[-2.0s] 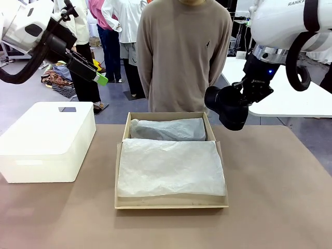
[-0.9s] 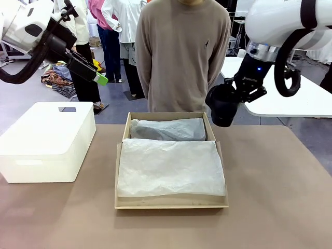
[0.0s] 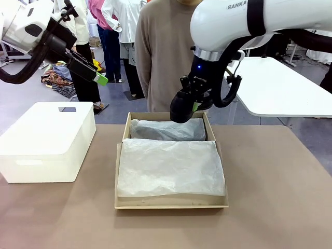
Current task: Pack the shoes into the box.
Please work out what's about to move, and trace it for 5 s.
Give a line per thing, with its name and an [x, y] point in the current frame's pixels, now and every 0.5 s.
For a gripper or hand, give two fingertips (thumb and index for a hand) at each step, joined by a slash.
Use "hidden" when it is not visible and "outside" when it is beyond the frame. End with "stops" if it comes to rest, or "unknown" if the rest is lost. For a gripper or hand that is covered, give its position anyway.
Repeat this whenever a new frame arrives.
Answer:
black leather shoe: [189, 105] [189, 106] [188, 107] [180, 108] [171, 110] [169, 111] [169, 116] [168, 123] [167, 127] [167, 129] [166, 131]
robot's right gripper: [193, 111]/[192, 110] [193, 111]/[192, 111] [190, 113]/[189, 113] [171, 113]/[170, 112] [159, 115]/[158, 114] [158, 116]/[158, 115] [157, 119]/[156, 118] [153, 125]/[153, 125] [152, 131]/[152, 130] [151, 134]/[151, 134] [149, 137]/[149, 136]

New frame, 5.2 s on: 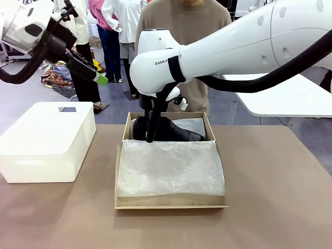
black leather shoe: [166, 132] [166, 132] [165, 133] [165, 137] [166, 141] stops
hand on the left: outside outside outside outside outside outside outside outside [144, 117]/[140, 123] [156, 114]/[150, 120] [161, 125]/[155, 130]
robot's right gripper: [148, 137]/[148, 137] [149, 137]/[149, 136] [149, 138]/[149, 137] [147, 141]/[147, 136] [150, 128]/[149, 117] [150, 126]/[149, 113] [150, 127]/[149, 114] [177, 119]/[165, 107] [224, 111]/[198, 105] [251, 105]/[221, 105] [256, 108]/[227, 106]

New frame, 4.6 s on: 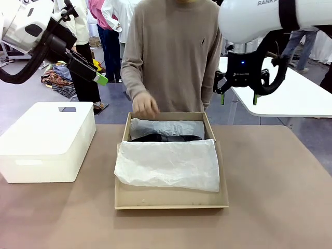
black leather shoe: [166, 141] [166, 141] [166, 136] [168, 127] [171, 136] [170, 141] hidden hidden hidden hidden hidden
white tissue paper sheet: [168, 164] [168, 164] [168, 165] [168, 165] [168, 165] [169, 164] [169, 153] [169, 135] [170, 124] [170, 126] [169, 132]
hand on the left: [159, 113]/[153, 119] [162, 128]/[155, 133] [164, 128]/[156, 132] [165, 117]/[157, 121] [170, 133]/[163, 137] [169, 140]/[161, 144] [166, 135]/[158, 139] [164, 125]/[157, 128] [164, 116]/[159, 119] [166, 111]/[164, 118] [167, 114]/[159, 123]
hand on the right: outside outside outside outside outside outside outside outside [200, 106]/[203, 110] [181, 92]/[186, 99] [175, 110]/[186, 124]
robot's right gripper: [253, 105]/[223, 104] [256, 108]/[226, 106] [255, 108]/[226, 106] [262, 105]/[233, 106] [276, 99]/[252, 107] [269, 101]/[255, 112] [269, 103]/[255, 113] [265, 103]/[254, 114] [253, 105]/[252, 118] [251, 111]/[254, 120] [252, 116]/[253, 119]

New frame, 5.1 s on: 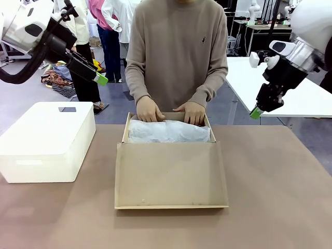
hand on the left: [165, 117]/[157, 124] [162, 96]/[158, 102] [146, 111]/[142, 117] outside outside outside outside outside outside outside outside
hand on the right: [173, 110]/[185, 125] [197, 107]/[202, 112] [206, 120]/[209, 125] outside outside outside outside outside outside outside outside
robot's right gripper: [251, 117]/[252, 118] [251, 116]/[251, 117] [251, 117]/[251, 117] [249, 121]/[249, 122] [243, 136]/[243, 136] [242, 143]/[242, 143] [240, 144]/[240, 145] [234, 150]/[234, 150] [229, 154]/[229, 154] [225, 161]/[225, 161] [223, 166]/[223, 166]

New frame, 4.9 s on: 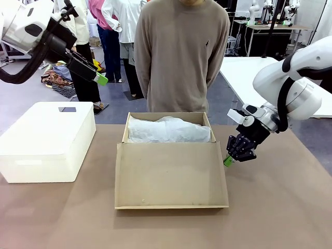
cardboard shoebox with hinged lid: [171, 161] [171, 161] [171, 161] [171, 161] [171, 161] [170, 158] [169, 149] [168, 138] [168, 130] [169, 122] [168, 136]
robot's right gripper: [224, 165]/[224, 165] [222, 170]/[222, 170] [220, 172]/[220, 172] [218, 175]/[219, 175] [217, 175]/[217, 175] [218, 170]/[218, 171] [215, 162]/[216, 162] [214, 154]/[214, 154] [212, 138]/[213, 138] [210, 124]/[210, 124] [206, 120]/[206, 120]

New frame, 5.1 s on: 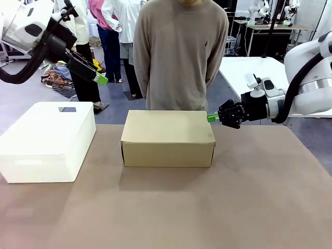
robot's left gripper: [105, 83]/[97, 71] [105, 83]/[97, 71] [105, 83]/[97, 71] [105, 83]/[97, 71] [105, 83]/[97, 71] [109, 85]/[101, 73] [119, 93]/[115, 88] [125, 98]/[125, 98] [125, 97]/[125, 97] [131, 97]/[131, 97] [148, 98]/[148, 98]
robot's right gripper: [206, 119]/[206, 119] [207, 119]/[207, 119] [207, 120]/[207, 120] [213, 114]/[213, 114] [221, 112]/[220, 118] [232, 111]/[230, 122] [237, 113]/[234, 126] [237, 114]/[235, 127] [237, 114]/[235, 127] [239, 106]/[234, 117] [248, 94]/[236, 105]

